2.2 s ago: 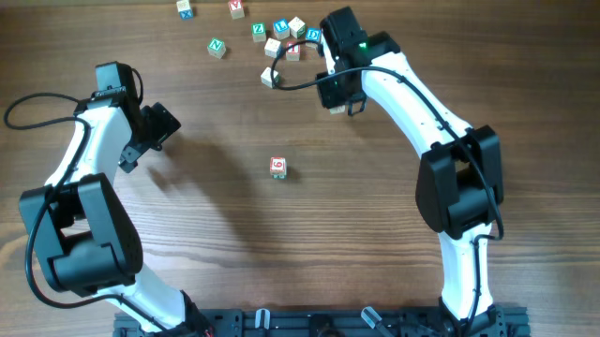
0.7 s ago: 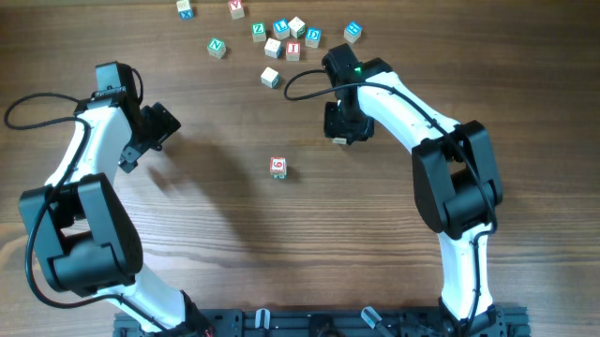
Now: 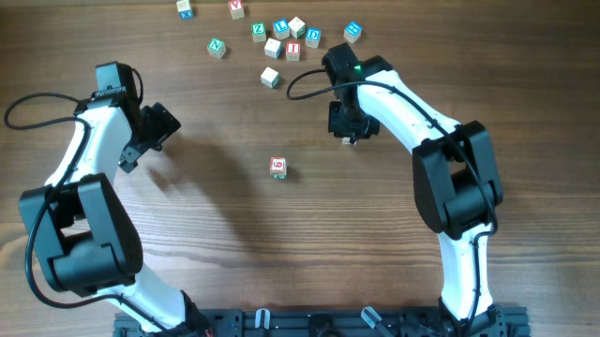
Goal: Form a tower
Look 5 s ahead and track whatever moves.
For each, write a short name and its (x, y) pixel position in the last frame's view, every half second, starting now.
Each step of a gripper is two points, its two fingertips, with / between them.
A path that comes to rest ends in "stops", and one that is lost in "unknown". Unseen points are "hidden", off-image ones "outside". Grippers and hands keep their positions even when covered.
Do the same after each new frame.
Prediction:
robot's right gripper: (345, 134)/(356, 134) (314, 107)/(325, 110) (281, 144)/(294, 146) (274, 145)/(287, 146) (270, 156)/(282, 157) (272, 161)/(284, 161) (272, 161)/(284, 162) (269, 161)/(287, 162) (270, 158)/(284, 159) (263, 158)/(292, 160) (281, 65)/(292, 65)

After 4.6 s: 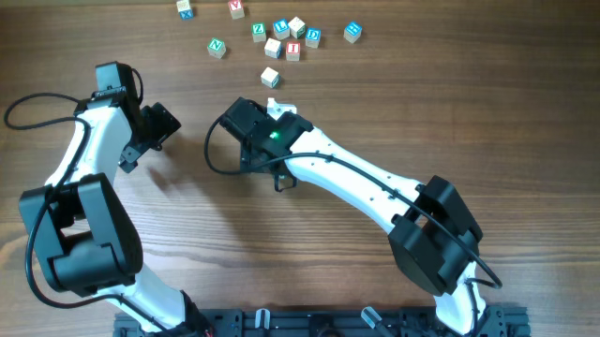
green V letter block: (270, 78) (270, 78) (270, 78) (270, 78) hidden hidden (318, 113) (340, 151) (345, 158) stops
robot's right gripper: (256, 158)/(298, 159) (281, 52)/(286, 51) (253, 83)/(275, 64) (264, 82)/(286, 64) (263, 78)/(273, 69) (280, 48)/(291, 40) (318, 118)/(328, 113) (330, 160)/(360, 149) (331, 161)/(360, 151) (329, 165)/(352, 160) (334, 165)/(349, 160)

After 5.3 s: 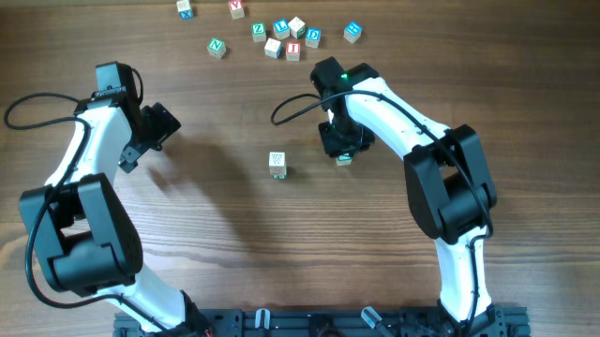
robot's right gripper: (337, 155)/(352, 151) (324, 150)/(366, 142) (337, 162)/(361, 158) (333, 153)/(363, 148) (336, 155)/(355, 152) (336, 156)/(354, 153) (338, 157)/(353, 155) (338, 157)/(353, 155) (338, 157)/(350, 155) (337, 146)/(348, 145) (336, 156)/(348, 155)

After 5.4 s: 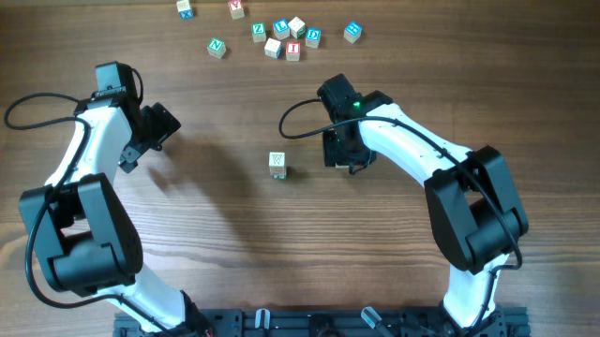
green V letter block: (342, 160) hidden hidden hidden hidden hidden hidden hidden hidden (277, 157) (277, 157)
robot's right gripper: (332, 159)/(352, 158) (338, 160)/(349, 160) (309, 178)/(321, 175) (281, 138)/(294, 137) (265, 156)/(278, 156) (270, 155)/(283, 155) (271, 155)/(284, 155) (271, 154)/(284, 154) (268, 155)/(286, 154) (263, 136)/(297, 137) (310, 156)/(310, 156)

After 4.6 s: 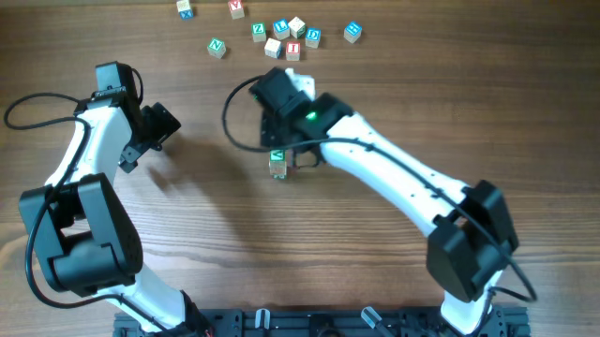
robot's right gripper: (273, 128)/(302, 130) (303, 162)/(303, 162) (289, 165)/(289, 165) (286, 165)/(287, 165) (306, 148)/(306, 148) outside (288, 38)/(314, 37) (291, 52)/(310, 53) (292, 44)/(307, 44) (304, 59)/(308, 59) (292, 27)/(312, 24)

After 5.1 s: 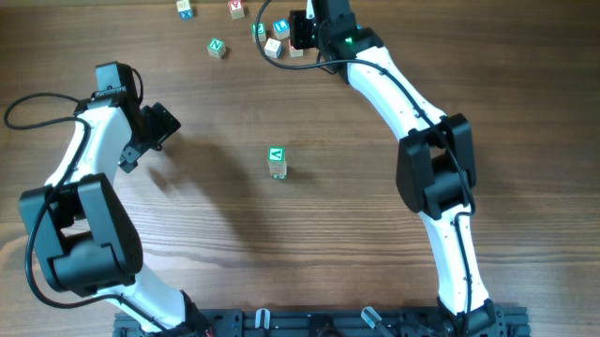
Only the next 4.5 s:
red I letter block: (296, 48) hidden hidden hidden hidden hidden (322, 110) stops
robot's right gripper: (290, 21)/(310, 19) (286, 44)/(308, 40) (287, 50)/(306, 46) (291, 47)/(301, 45) (313, 76)/(324, 74) (324, 104)/(336, 102) (316, 106)/(334, 104) (312, 103)/(332, 101) (317, 110)/(333, 109) (317, 110)/(332, 109)

